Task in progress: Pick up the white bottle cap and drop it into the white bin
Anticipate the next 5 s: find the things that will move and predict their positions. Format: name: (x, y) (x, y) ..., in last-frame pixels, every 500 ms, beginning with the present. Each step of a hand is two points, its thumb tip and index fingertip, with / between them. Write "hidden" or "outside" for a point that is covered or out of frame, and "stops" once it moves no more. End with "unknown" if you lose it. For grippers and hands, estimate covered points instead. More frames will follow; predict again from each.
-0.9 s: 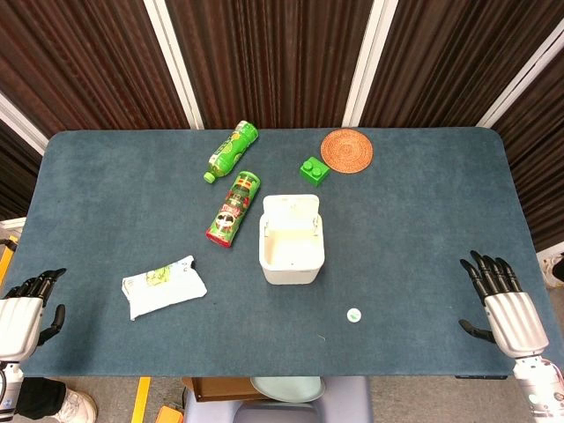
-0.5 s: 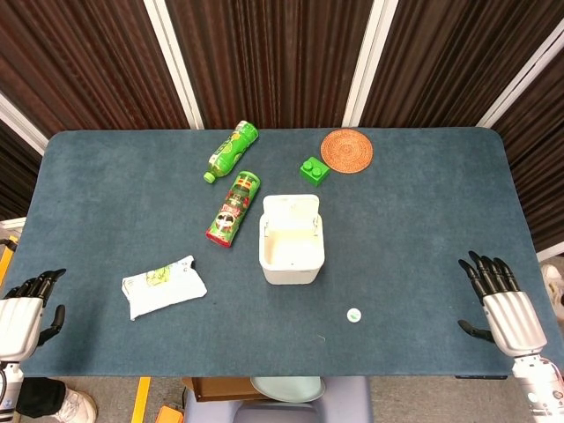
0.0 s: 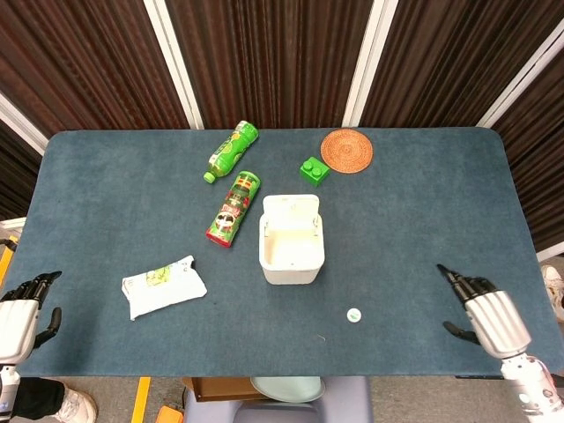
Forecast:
white bottle cap: (354, 315) (354, 315) (354, 315) (354, 315) (354, 316) (356, 318) (357, 319) (360, 317) (352, 297) (329, 257) (298, 263)
right robot hand: (444, 323)/(438, 265) (412, 321)/(397, 293) (383, 319)/(367, 293) (373, 327)/(356, 301) (365, 327)/(352, 307) (363, 326)/(353, 310) (362, 325)/(352, 310) (364, 324)/(355, 308) (355, 306)/(349, 287) (328, 266)/(323, 247) (313, 255)/(291, 209)

